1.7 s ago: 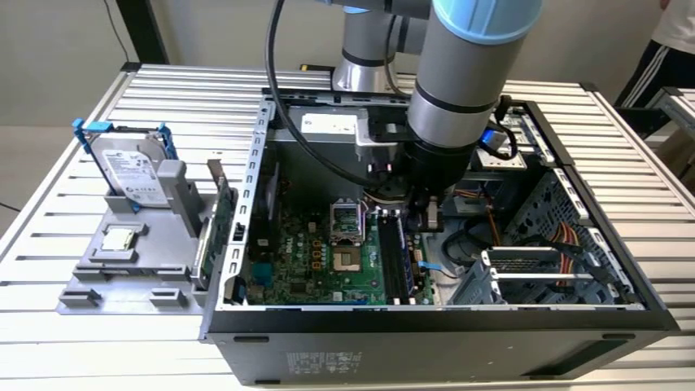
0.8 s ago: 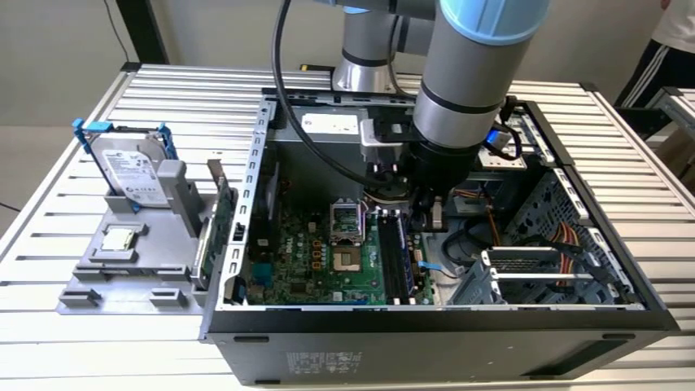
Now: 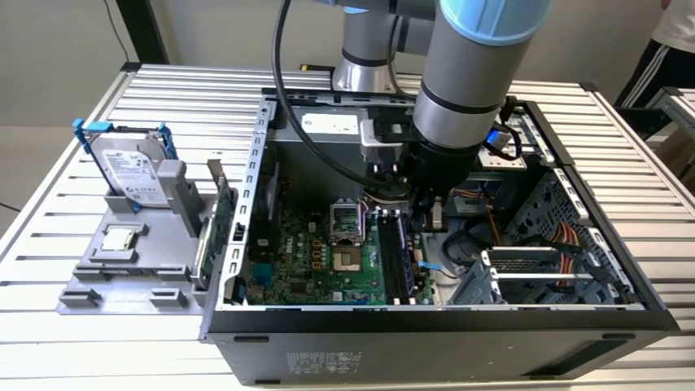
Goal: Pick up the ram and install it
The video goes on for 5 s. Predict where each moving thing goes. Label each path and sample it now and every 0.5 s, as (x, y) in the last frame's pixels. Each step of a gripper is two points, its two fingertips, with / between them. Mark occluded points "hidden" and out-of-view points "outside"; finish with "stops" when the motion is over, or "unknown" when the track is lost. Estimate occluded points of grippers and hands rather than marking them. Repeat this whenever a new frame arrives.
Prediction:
gripper: (413, 229)/(413, 229) (413, 230)/(413, 230) (412, 231)/(412, 231) (412, 232)/(412, 232) (412, 232)/(412, 232) (412, 235)/(412, 235) (412, 241)/(412, 241) (412, 243)/(412, 243) (411, 245)/(411, 245) (410, 248)/(410, 248) (412, 241)/(412, 241)

